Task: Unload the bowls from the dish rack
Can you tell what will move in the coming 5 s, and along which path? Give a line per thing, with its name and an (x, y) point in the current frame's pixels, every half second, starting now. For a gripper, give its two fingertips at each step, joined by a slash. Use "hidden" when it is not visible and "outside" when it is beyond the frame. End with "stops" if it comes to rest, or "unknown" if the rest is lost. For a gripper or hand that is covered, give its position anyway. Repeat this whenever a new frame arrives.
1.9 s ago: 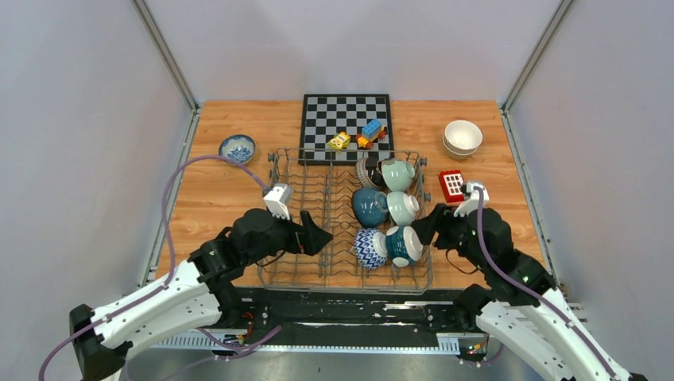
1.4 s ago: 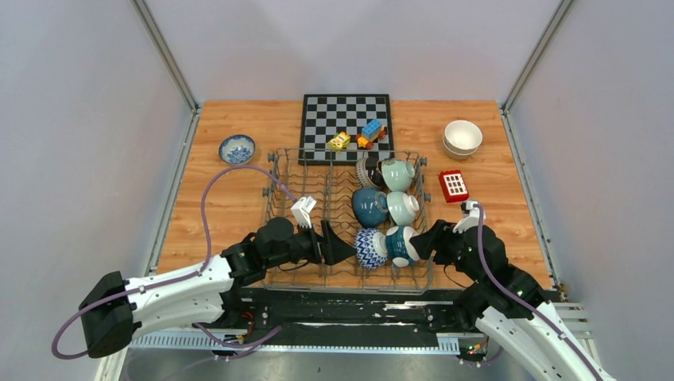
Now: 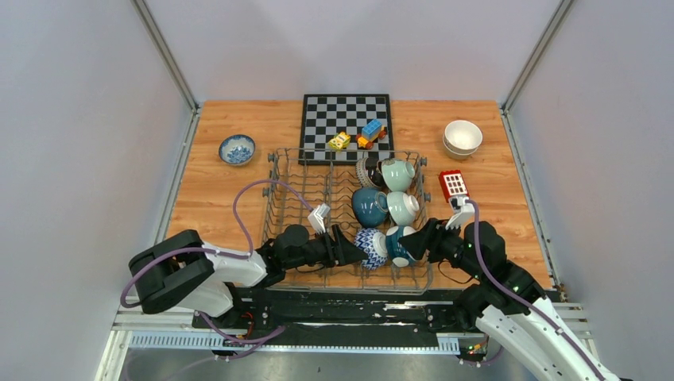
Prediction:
robot's left gripper: (358, 256)/(368, 255) (363, 258)/(370, 256) (363, 252)/(370, 251) (358, 249)/(370, 249) (355, 246)/(369, 247) (362, 246)/(374, 246) (367, 248)/(376, 247) (370, 248)/(376, 247) stops

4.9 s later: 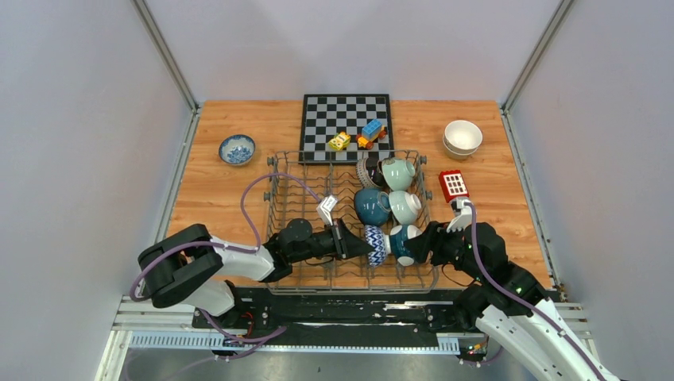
blue zigzag bowl with red patterned interior: (377, 245) (375, 243) (372, 242) (366, 237) (342, 214) (326, 208) (329, 225) (338, 248) (342, 261) stops
robot's left gripper: (373, 247)/(373, 247) (372, 245)/(372, 245) (370, 245)/(370, 245) (362, 242)/(362, 242) (345, 221)/(345, 221) (324, 225)/(324, 225) (323, 250)/(323, 250) (323, 270)/(323, 270) (326, 280)/(326, 280) stops
robot's right gripper: (405, 242)/(420, 239) (405, 242)/(420, 239) (406, 237)/(421, 235) (408, 226)/(424, 223) (402, 212)/(419, 205) (400, 214)/(418, 206) (386, 205)/(403, 195) (363, 222)/(376, 208) (358, 243)/(369, 230) (352, 249)/(362, 238) (352, 252)/(358, 245)

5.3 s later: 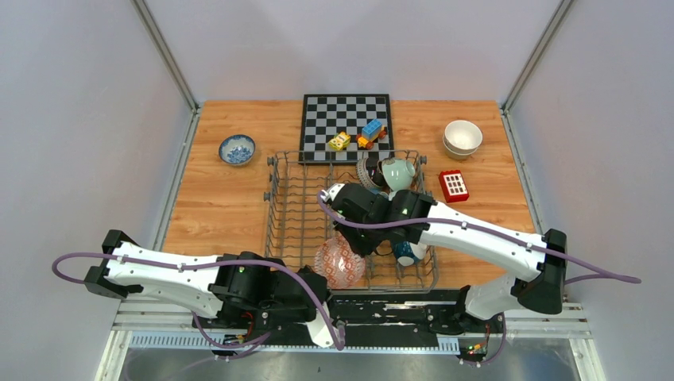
blue zigzag bowl with red patterned interior: (339, 261) (344, 258) (350, 253) (360, 242) (370, 232) (366, 229) (360, 225) (359, 225) (357, 227) (300, 177) (255, 151)
robot's left gripper: (325, 281)/(325, 281) (331, 273)/(325, 284) (326, 229)/(330, 268) (316, 220)/(348, 231) (320, 226)/(350, 220) (320, 228)/(350, 226) (333, 225)/(343, 224) (340, 223)/(340, 223) (338, 224)/(338, 224) (281, 181)/(281, 181) (237, 160)/(237, 160)
robot's right gripper: (353, 250)/(355, 248) (354, 248)/(354, 248) (375, 232)/(375, 232) (407, 222)/(407, 222) (392, 224)/(392, 224) (383, 223)/(383, 223) (382, 224)/(382, 224) (381, 224)/(381, 224) (364, 225)/(393, 222) (388, 227)/(417, 213) (386, 247)/(411, 230)

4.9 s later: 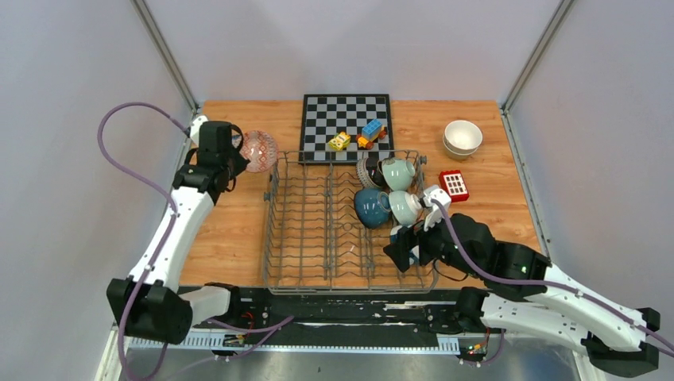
blue zigzag bowl with red patterned interior: (257, 152) (237, 143) (238, 141) (238, 144) stops
robot's left gripper: (239, 161)/(239, 161) (223, 155)/(223, 155) (227, 151)/(227, 151) (224, 154)/(224, 154) (225, 157)/(225, 157) (222, 157)/(227, 152) (219, 160)/(227, 152) (210, 148)/(217, 143) (211, 152)/(218, 146) (215, 153)/(218, 151) (218, 152)/(218, 152)

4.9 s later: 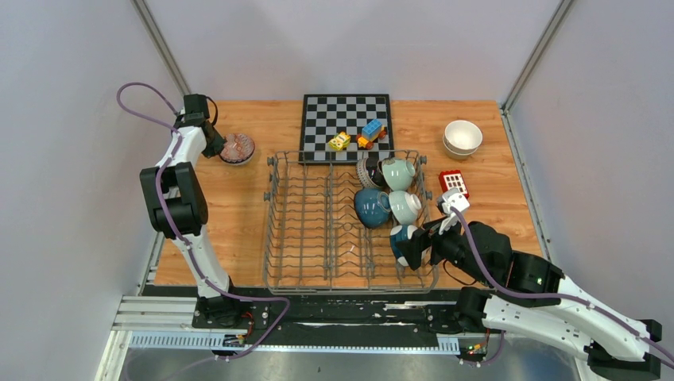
robot's left gripper: (218, 152)/(218, 152) (221, 151)/(221, 151) (224, 152)/(224, 152) (224, 148)/(224, 148) (225, 151)/(225, 151) (226, 152)/(226, 152) (225, 154)/(228, 150) (212, 147)/(222, 139) (215, 144)/(228, 138) (221, 147)/(226, 144) (225, 147)/(225, 147)

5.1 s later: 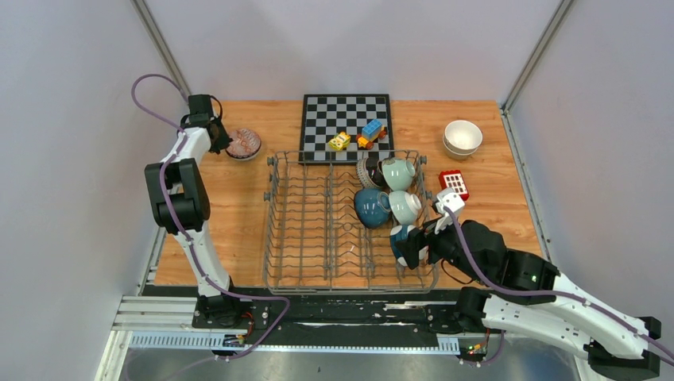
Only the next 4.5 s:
robot's left gripper: (226, 146)/(226, 146) (228, 144)/(228, 144) (228, 144)/(228, 144) (230, 148)/(230, 148) (229, 146)/(229, 146) (228, 145)/(228, 145) (229, 148)/(229, 148) (226, 150)/(232, 145) (222, 146)/(236, 135) (231, 131)/(255, 120)

